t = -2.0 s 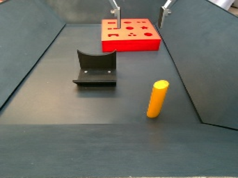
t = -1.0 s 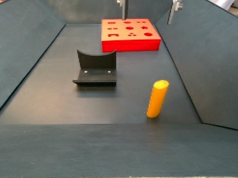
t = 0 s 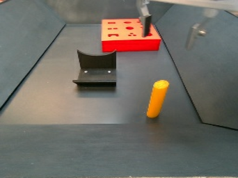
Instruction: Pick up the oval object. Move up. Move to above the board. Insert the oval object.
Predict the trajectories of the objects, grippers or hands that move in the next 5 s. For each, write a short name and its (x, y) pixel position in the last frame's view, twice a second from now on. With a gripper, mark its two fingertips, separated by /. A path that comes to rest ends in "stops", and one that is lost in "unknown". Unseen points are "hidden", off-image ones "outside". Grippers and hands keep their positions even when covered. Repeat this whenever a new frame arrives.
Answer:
yellow oval peg: (158, 99) (158, 99) (158, 99) (158, 99) (158, 99) (158, 99) (158, 99) (158, 99) (156, 94) (155, 84) (157, 58)
gripper: (147, 36)/(185, 47) (143, 47)/(183, 63) (136, 61)/(170, 79) (137, 73)/(167, 93) (139, 79)/(166, 98) (143, 78)/(171, 100) (152, 88)/(164, 98) (150, 87)/(162, 97) (148, 87)/(161, 96) (150, 74)/(164, 84) (151, 54)/(165, 63)

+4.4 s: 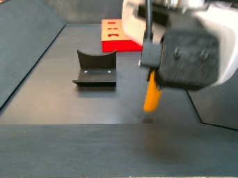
yellow oval peg: (154, 90) (157, 64) (160, 38) (156, 21) (149, 11) (142, 1) hidden hidden hidden (127, 1) (128, 3)
gripper: (149, 78)/(162, 88) (151, 58)/(165, 67) (152, 27)/(168, 34) outside outside outside outside outside outside outside outside

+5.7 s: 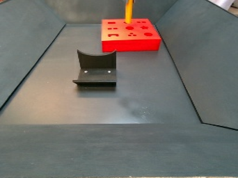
yellow oval peg: (129, 10) (129, 12) (130, 14) stops
gripper: (125, 2)/(134, 1) (126, 5)/(134, 4) (127, 7)/(135, 6) (127, 9)/(135, 8) (127, 10)/(135, 9) (127, 9)/(135, 8) (127, 9)/(135, 8) (127, 9)/(136, 8) (123, 6)/(132, 5) (123, 7)/(132, 6) (125, 9)/(134, 8)

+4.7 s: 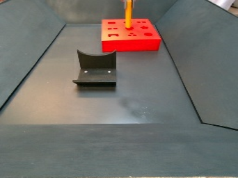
gripper: (124, 8)/(133, 7) (125, 10)/(134, 9) (126, 10)/(135, 9) (125, 9)/(134, 8) (125, 9)/(134, 9) (125, 9)/(134, 9) (124, 10)/(133, 9) (124, 10)/(133, 10) (124, 3)/(134, 3) (125, 3)/(134, 3) (125, 6)/(135, 6)

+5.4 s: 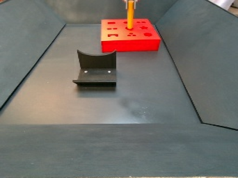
yellow oval peg: (131, 14) (131, 14) (128, 14) (127, 14) (127, 15) (127, 15) (128, 15) (129, 16) (129, 18) (128, 22) (127, 25)
gripper: (126, 8)/(135, 8) (126, 8)/(135, 8) (124, 8)/(134, 8) (122, 8)/(131, 8) (122, 8)/(131, 8) (123, 8)/(132, 8) (124, 9)/(133, 9) (125, 9)/(134, 9) (126, 13)/(135, 13) (126, 22)/(135, 21) (124, 23)/(133, 23)

